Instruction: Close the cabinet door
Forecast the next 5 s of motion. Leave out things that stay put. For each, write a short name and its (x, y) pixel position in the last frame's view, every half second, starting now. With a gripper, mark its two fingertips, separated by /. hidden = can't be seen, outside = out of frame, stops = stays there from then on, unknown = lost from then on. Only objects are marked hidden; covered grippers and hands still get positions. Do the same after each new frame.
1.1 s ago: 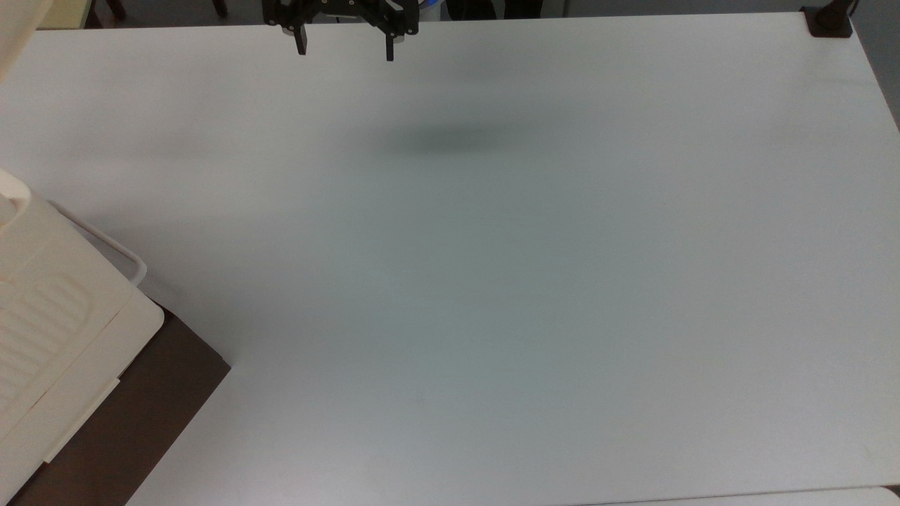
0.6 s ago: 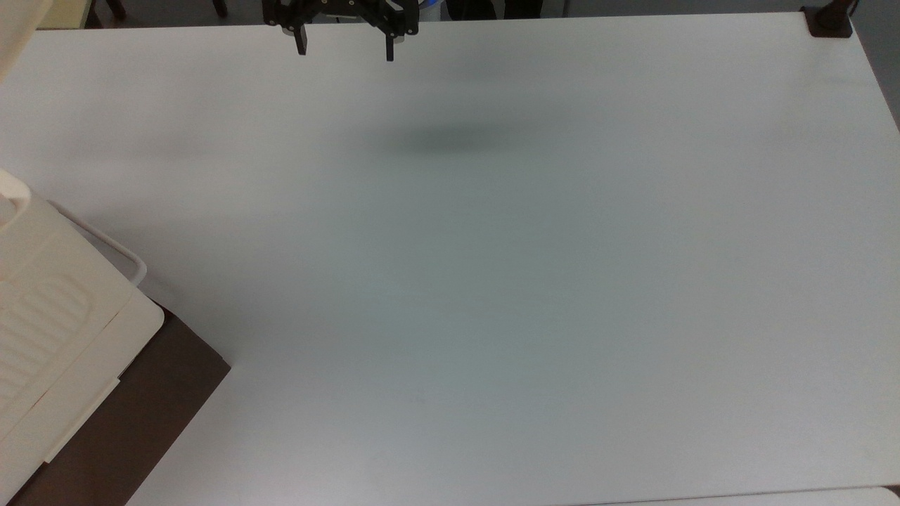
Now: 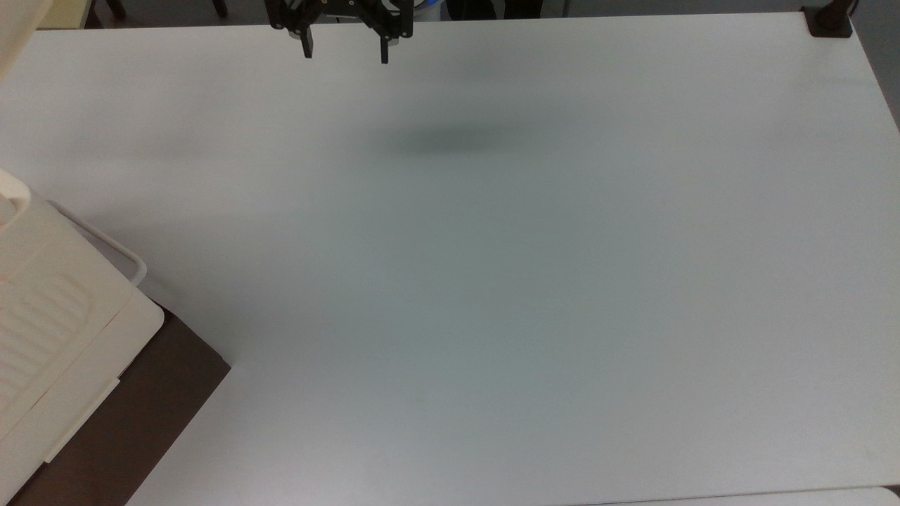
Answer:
cream cabinet door with orange handle: (15, 25) (15, 25) (15, 25) (15, 25) (15, 25) (15, 25) (16, 26) (30, 35) (66, 89) (69, 176) (65, 209)
gripper: (314, 51)/(381, 56) (345, 58)/(349, 58) (279, 31)/(279, 31) outside outside outside outside outside outside (10, 40)/(12, 41) outside

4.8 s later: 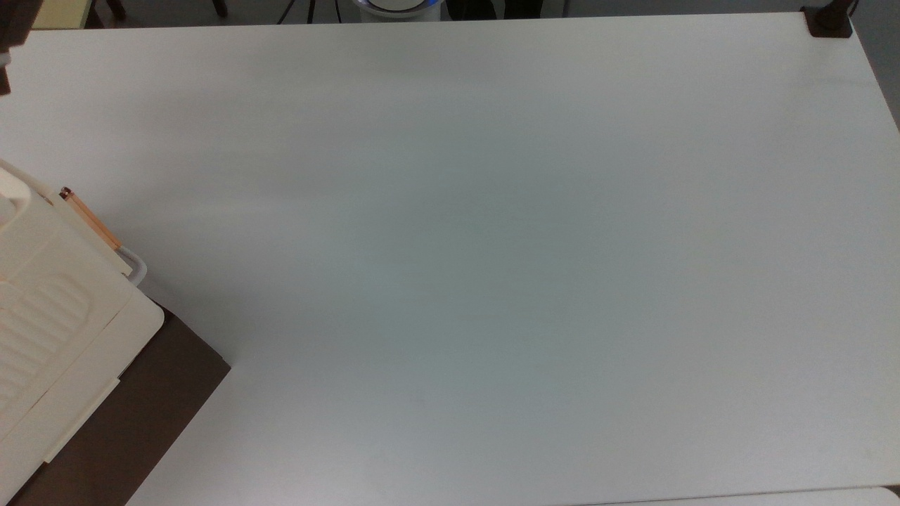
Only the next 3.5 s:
cream cabinet door with orange handle: (65, 209) (67, 209) (78, 227) stops
gripper: (0, 102)/(2, 102) outside outside outside outside (148, 161)/(150, 161) (324, 104)/(328, 104) (333, 80)/(380, 80)

